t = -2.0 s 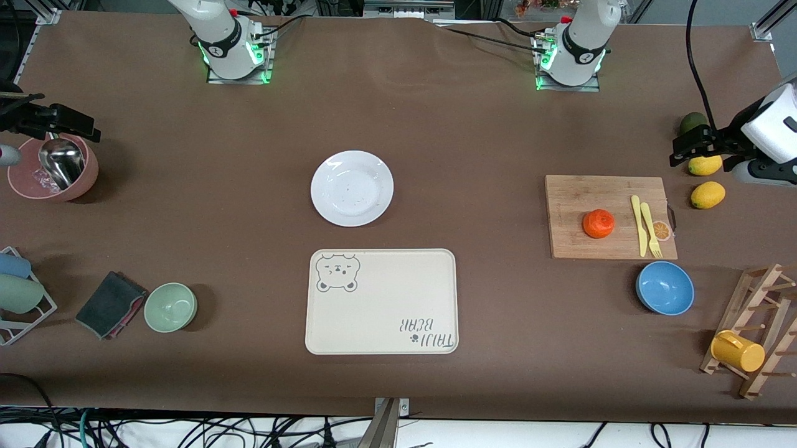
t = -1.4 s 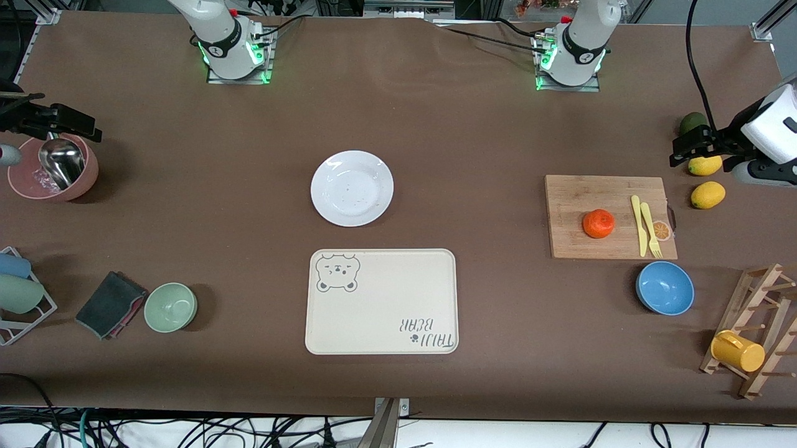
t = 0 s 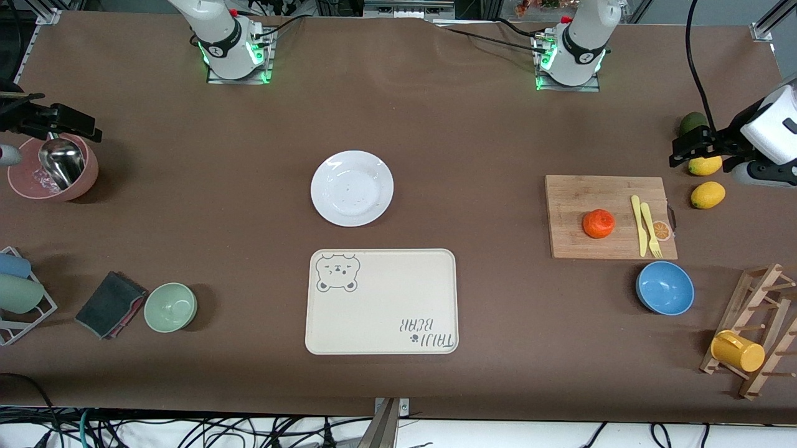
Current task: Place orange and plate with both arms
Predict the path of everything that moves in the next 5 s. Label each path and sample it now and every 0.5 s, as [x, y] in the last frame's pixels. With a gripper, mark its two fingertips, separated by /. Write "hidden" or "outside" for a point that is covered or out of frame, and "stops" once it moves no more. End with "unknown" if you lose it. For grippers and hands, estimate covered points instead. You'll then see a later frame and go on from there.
orange: [599, 224] [599, 224] [599, 224] [599, 224] [599, 224] [599, 224] [599, 224] [599, 224] [599, 224] [599, 224] [583, 223]
robot's left gripper: [673, 162]/[722, 167] [672, 162]/[722, 167] [672, 162]/[722, 167] [672, 162]/[721, 167] [672, 162]/[721, 167] [649, 190]/[694, 194] [596, 233]/[633, 238] [592, 225]/[627, 228] [587, 221]/[619, 224] [582, 221]/[611, 224] [568, 223]/[593, 224]

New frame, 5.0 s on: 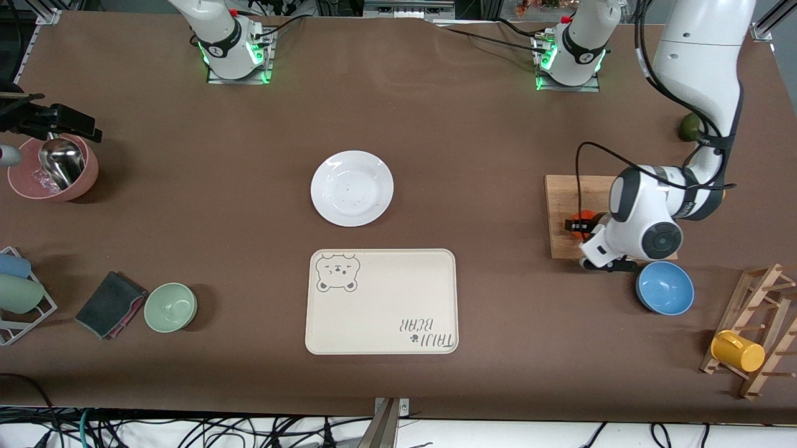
orange: [589, 224] [483, 212] hidden hidden hidden [357, 189] stops
robot's left gripper: [570, 223]/[595, 224] [476, 216]/[502, 214] [381, 192]/[406, 190] [344, 184]/[368, 181] [340, 188]/[371, 183] [388, 211]/[421, 201] [523, 246]/[560, 238] [624, 250]/[665, 247] [665, 241]/[707, 235] [713, 204]/[758, 198] [699, 174]/[748, 174]
robot's right gripper: [49, 136]/[98, 137] [49, 136]/[98, 137] [49, 134]/[98, 136] [50, 132]/[99, 134] [51, 132]/[99, 134] [50, 133]/[99, 135] [46, 142]/[95, 143] [44, 146]/[94, 148] [46, 142]/[95, 143] [64, 141]/[111, 139] [142, 175]/[178, 169]

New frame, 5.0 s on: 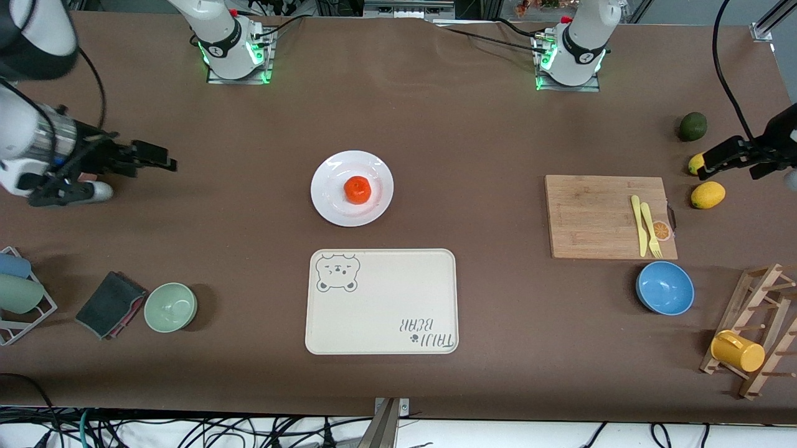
robot's left gripper: [701, 175]/[750, 174] [670, 169]/[719, 173] [656, 169]/[705, 172] [658, 170]/[707, 173] stops
robot's right gripper: [137, 172]/[174, 166] [225, 195]/[252, 188] [269, 199]/[289, 190] [296, 203]/[315, 193] [301, 199]/[318, 190] [307, 199]/[322, 191] [311, 197]/[322, 190] [315, 196]/[322, 192] [317, 196]/[324, 191] stops

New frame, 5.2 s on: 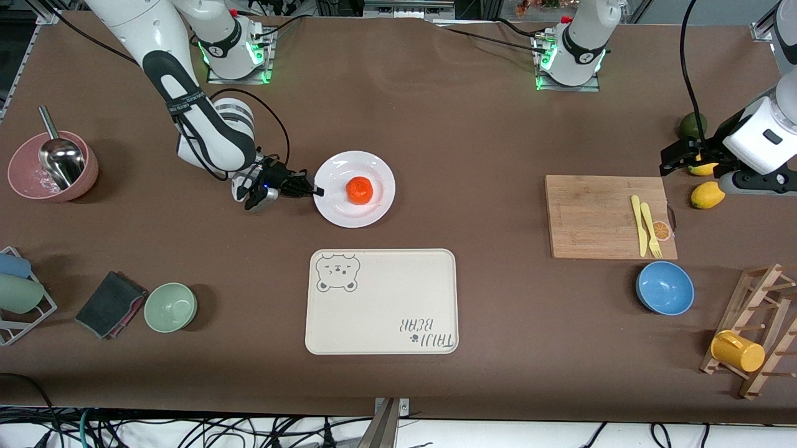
orange: [359, 190] [360, 192] [364, 216] [371, 253] [378, 287] [382, 293] [386, 298] stops
white plate: [354, 189] [355, 190] [357, 213] [364, 249] [370, 282] [371, 287] stops
robot's right gripper: [323, 193]/[324, 193] [323, 194]/[324, 193] [324, 213]/[325, 212] [327, 246]/[328, 246] [335, 284]/[336, 284] [338, 289]/[339, 289] [329, 293]/[337, 293] [289, 288]/[305, 279] [204, 245]/[224, 228] [128, 195]/[161, 182] [71, 147]/[116, 141]

